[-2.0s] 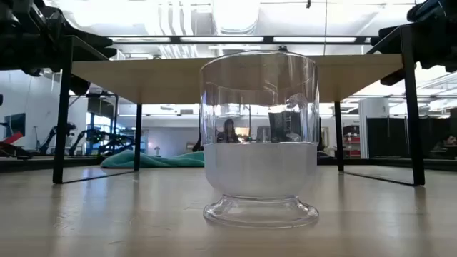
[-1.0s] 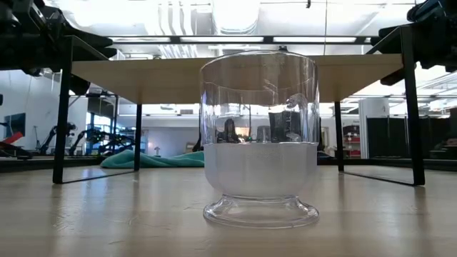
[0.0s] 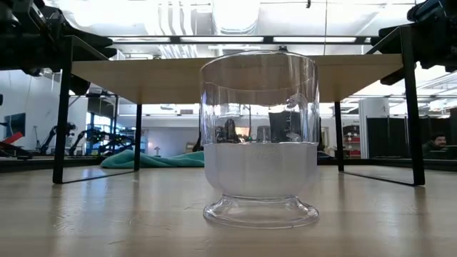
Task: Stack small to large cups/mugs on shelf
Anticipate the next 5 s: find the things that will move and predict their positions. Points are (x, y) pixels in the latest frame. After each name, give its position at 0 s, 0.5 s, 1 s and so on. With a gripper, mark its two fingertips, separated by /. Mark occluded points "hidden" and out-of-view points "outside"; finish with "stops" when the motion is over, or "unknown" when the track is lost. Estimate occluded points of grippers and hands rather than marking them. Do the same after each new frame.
robot's left gripper: (111, 52)/(107, 46) (111, 53)/(107, 46) (112, 53)/(108, 47) (112, 51)/(108, 43) (103, 9)/outside (116, 3)/outside outside outside outside outside outside
robot's right gripper: (380, 34)/(373, 39) (380, 23)/(374, 31) outside outside outside outside outside outside outside outside outside

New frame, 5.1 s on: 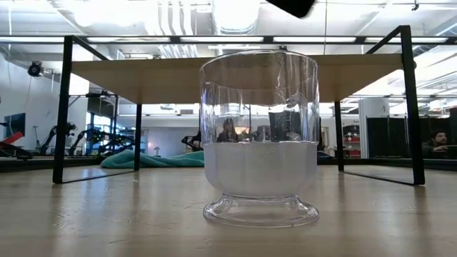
clear glass mug: (260, 138) (260, 138) (259, 138) (249, 140) (246, 140) (247, 140) (253, 139) (260, 141) (260, 141) (252, 139) (245, 41)
robot's right gripper: outside outside/(279, 20) (283, 57)/(262, 77) (275, 64)/(256, 80) (266, 72)/(249, 85) (267, 76)/(250, 88) (269, 113)/(253, 121) (268, 108)/(253, 118) (267, 105)/(253, 116) (261, 97)/(259, 100) outside

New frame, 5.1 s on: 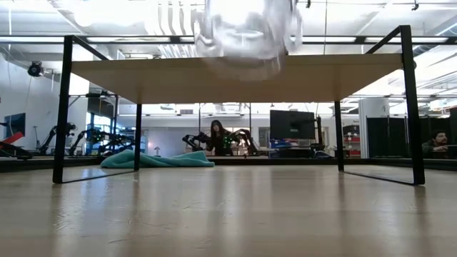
clear glass mug: (244, 19) (291, 18) (327, 22) (321, 37) stops
robot's right gripper: outside outside (323, 13)/(323, 13) (317, 29)/(317, 30) (318, 29)/(315, 33) outside outside outside outside outside outside

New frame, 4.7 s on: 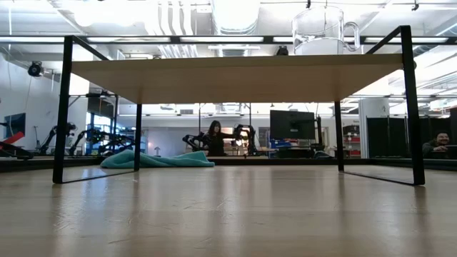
blue mug: hidden hidden hidden hidden hidden hidden hidden (228, 3) (240, 12) (248, 22) (241, 21)
robot's right gripper: outside outside outside outside outside outside outside outside outside (275, 25)/(275, 25) (266, 12)/(266, 12)

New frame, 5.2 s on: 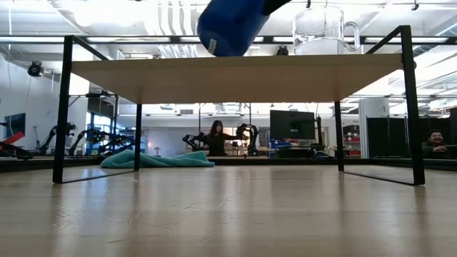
blue mug: (235, 19) (237, 21) (240, 24) (242, 27) (244, 29) (245, 32) (247, 37) (249, 42) (247, 37) (241, 27) (242, 25)
robot's left gripper: outside outside (197, 21)/(195, 15) (203, 33)/(201, 28) (205, 43)/(205, 39) (207, 44)/(206, 40) (209, 39)/(208, 33) (209, 27)/(208, 21) (202, 6)/outside outside outside
robot's right gripper: (264, 11)/(264, 11) (266, 17)/(266, 17) (266, 17)/(266, 17) (270, 26)/(270, 26) (267, 27)/(267, 27) (266, 26)/(265, 26) (260, 29)/(260, 29) (265, 36)/(265, 36) (267, 31)/(267, 31) (256, 13)/(256, 13) (260, 11)/(259, 11)

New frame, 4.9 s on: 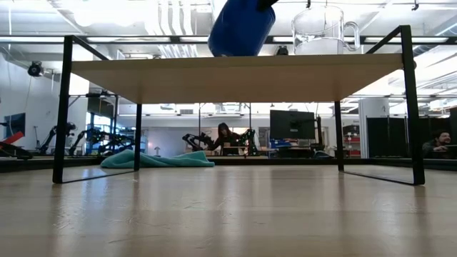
blue mug: (242, 25) (243, 26) (244, 28) (245, 29) (245, 29) (245, 29) (243, 28) (241, 28) (238, 26) (232, 23) (237, 26)
robot's right gripper: (259, 10)/(258, 10) (259, 14)/(259, 14) (262, 13)/(262, 14) (262, 15)/(262, 15) (262, 15)/(262, 15) (262, 15)/(262, 15) (261, 14)/(260, 15) (257, 13)/(257, 13) (252, 9)/(251, 10) (250, 8)/(250, 9) (247, 5)/(247, 6)

